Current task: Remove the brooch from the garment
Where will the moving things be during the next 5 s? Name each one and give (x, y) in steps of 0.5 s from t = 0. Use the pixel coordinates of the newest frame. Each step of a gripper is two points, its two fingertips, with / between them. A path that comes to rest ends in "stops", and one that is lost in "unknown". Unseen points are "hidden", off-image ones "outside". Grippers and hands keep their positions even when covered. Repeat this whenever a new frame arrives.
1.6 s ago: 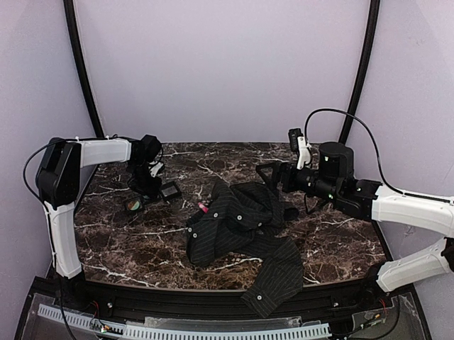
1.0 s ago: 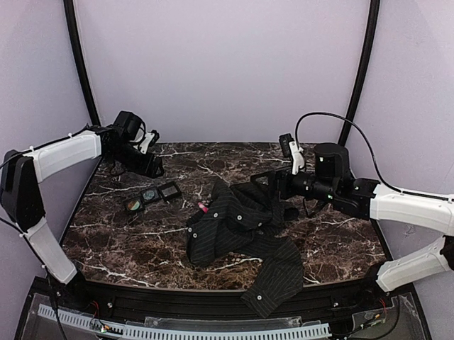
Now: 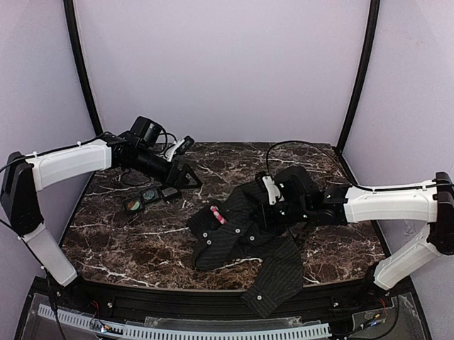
pink flower brooch: (218, 215) (222, 217) (227, 220) (228, 221) (225, 216) (221, 210) (218, 204) (219, 200) (221, 196) stops
left gripper: (199, 188)/(202, 183) (210, 202)/(213, 198) (222, 216)/(224, 213) (226, 213)/(229, 210) (223, 209)/(225, 205) (219, 204)/(220, 201) (215, 199)/(216, 196) (216, 195)/(217, 192) (217, 191)/(218, 188) stops
right gripper: (250, 215)/(253, 219) (248, 213)/(250, 217) (246, 212)/(248, 216) (245, 212)/(247, 215) (243, 213)/(245, 217) (242, 215)/(244, 218) (241, 217)/(242, 219) (239, 213)/(240, 216) (238, 208)/(240, 211) (239, 198)/(244, 204) (232, 198)/(235, 203)

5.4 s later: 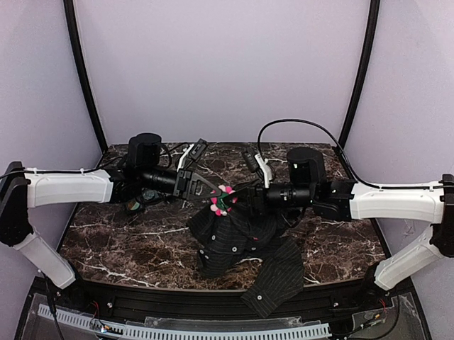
pink flower brooch: (223, 200) (224, 197) (226, 194) (227, 193) (230, 192) (234, 192) stops
left gripper: (220, 194)/(221, 191) (221, 193)/(221, 190) (222, 192)/(222, 190) (222, 191)/(223, 189) (225, 191)/(225, 189) (228, 192)/(228, 190) (229, 194)/(230, 192) (232, 198)/(233, 195) (233, 200)/(234, 198) stops
right gripper: (226, 198)/(227, 202) (228, 195)/(229, 199) (230, 192)/(231, 196) (231, 191)/(231, 195) (232, 190)/(233, 193) (235, 189)/(236, 193) (238, 190)/(239, 194) (238, 189)/(238, 191) (238, 190)/(238, 193) (238, 189)/(238, 192) (235, 192)/(237, 196)

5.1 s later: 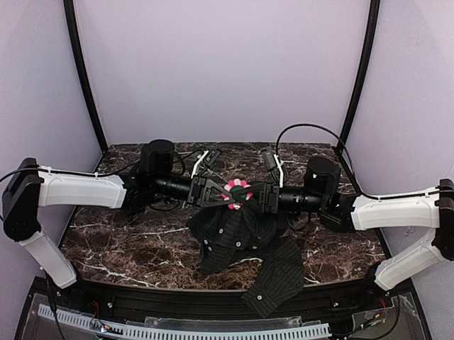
pink flower brooch: (237, 194) (238, 195) (238, 197) (238, 196) (234, 197) (229, 201) (229, 203) (235, 208) stops
left gripper: (235, 201)/(235, 199) (235, 203)/(235, 200) (235, 205)/(235, 201) (235, 205)/(235, 201) (231, 205)/(231, 202) (227, 208)/(226, 206) (226, 210)/(225, 207) (233, 214)/(232, 211) stops
right gripper: (235, 193)/(236, 197) (235, 196)/(236, 201) (238, 200)/(238, 204) (238, 206)/(238, 209) (233, 207)/(234, 210) (229, 210)/(230, 213) (229, 210)/(230, 213) (234, 204)/(235, 208) (240, 207)/(241, 211) (236, 215)/(237, 218) (233, 215)/(234, 218)

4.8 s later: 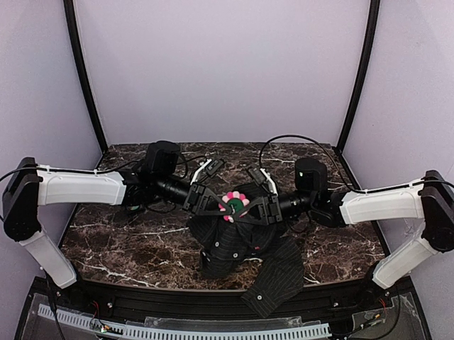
right gripper: (234, 216)/(235, 219) (232, 214)/(233, 217) (230, 212)/(231, 215) (231, 211)/(231, 214) (231, 209)/(232, 212) (238, 206)/(239, 209) (239, 211)/(240, 214) (239, 215)/(239, 219) stops

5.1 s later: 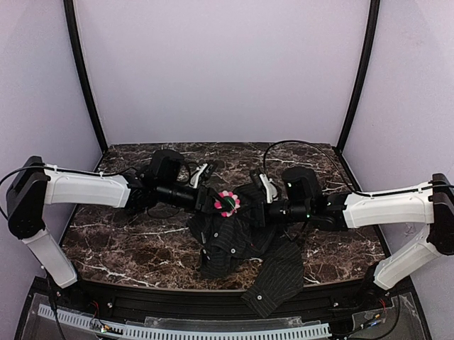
left gripper: (231, 210)/(231, 206) (231, 207)/(230, 204) (231, 208)/(230, 205) (230, 214)/(230, 211) (226, 210)/(226, 207) (226, 212)/(226, 209) (228, 215)/(228, 212) (227, 216)/(227, 213) (223, 213)/(223, 210) (218, 205)/(218, 202) (218, 205)/(219, 202)
right gripper: (236, 213)/(237, 217) (235, 211)/(235, 214) (233, 211)/(235, 215) (242, 206)/(244, 211) (239, 219)/(241, 223) (238, 214)/(239, 218) (237, 211)/(238, 215) (237, 208)/(238, 212) stops

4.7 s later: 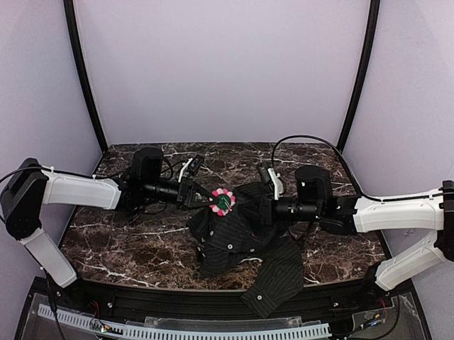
pink flower brooch: (222, 202) (223, 205) (224, 211) (226, 216) (227, 219) (227, 220) (224, 216) (223, 212) stops
left gripper: (217, 203)/(218, 200) (219, 207)/(220, 204) (220, 212)/(221, 209) (222, 217)/(222, 214) (222, 219)/(222, 216) (222, 220)/(222, 217) (224, 216)/(224, 213) (225, 213)/(225, 210) stops
right gripper: (238, 207)/(238, 210) (234, 206)/(235, 210) (233, 205)/(235, 208) (237, 214)/(238, 217) (234, 219)/(235, 222) (230, 223)/(231, 226) (228, 218)/(229, 221) (226, 214)/(227, 217) (226, 214)/(227, 217) (227, 212)/(228, 216) (228, 210)/(229, 215)

